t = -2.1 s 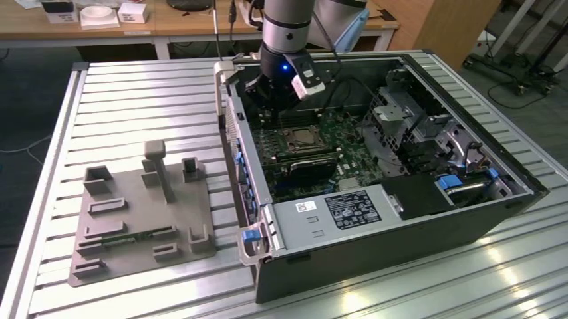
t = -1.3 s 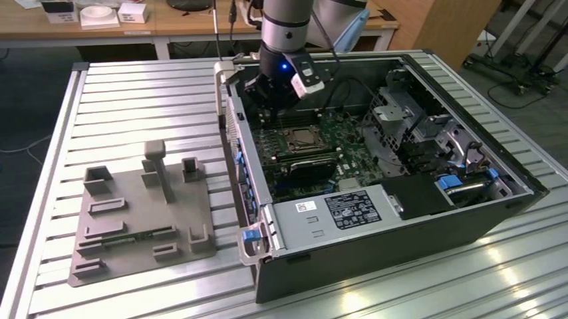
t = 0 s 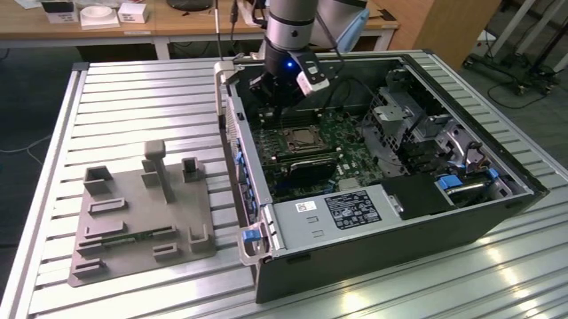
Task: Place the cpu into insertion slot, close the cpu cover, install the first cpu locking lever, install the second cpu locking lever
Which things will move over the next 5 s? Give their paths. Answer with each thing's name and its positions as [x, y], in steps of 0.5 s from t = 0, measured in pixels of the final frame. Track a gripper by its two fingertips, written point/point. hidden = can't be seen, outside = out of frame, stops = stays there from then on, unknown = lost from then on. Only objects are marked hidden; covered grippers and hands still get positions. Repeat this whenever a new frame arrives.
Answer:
metal CPU locking lever: [280, 121] [281, 120] [282, 119] [283, 119] [281, 120] [281, 120] [281, 120] [282, 119] [285, 119] [292, 119] [296, 121]
gripper: [278, 121]/[278, 121] [282, 120]/[282, 120] [283, 120]/[283, 120] [282, 121]/[281, 121] [279, 121]/[279, 121] [278, 122]/[277, 122] [277, 120]/[277, 120] [279, 119]/[278, 119] [283, 119]/[283, 119] [289, 118]/[289, 118] [294, 118]/[294, 118]

